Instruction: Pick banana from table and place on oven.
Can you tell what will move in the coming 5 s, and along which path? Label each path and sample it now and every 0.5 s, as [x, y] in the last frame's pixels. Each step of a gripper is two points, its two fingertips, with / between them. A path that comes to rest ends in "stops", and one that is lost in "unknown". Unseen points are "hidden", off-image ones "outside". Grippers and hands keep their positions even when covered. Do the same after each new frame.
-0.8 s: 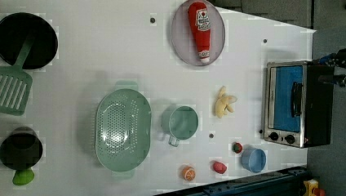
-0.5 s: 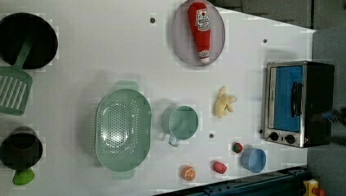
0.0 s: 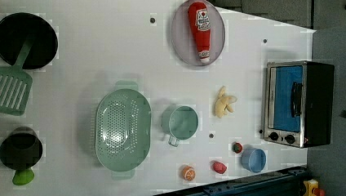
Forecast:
plush peeled banana: [224, 102] [224, 102] [224, 102] [224, 102] [224, 102] [224, 102] [234, 98] [281, 91] [333, 85] [330, 90] [337, 97]
black robot gripper: [339, 115]/[344, 137] [277, 105]/[290, 125] [247, 96]/[261, 114] [222, 97]/[236, 113] [219, 100]/[231, 112] [217, 104]/[226, 112] [225, 103]/[233, 109] [273, 96]/[281, 104] [325, 90]/[335, 99] [323, 92]/[332, 102] [329, 99]/[338, 108]

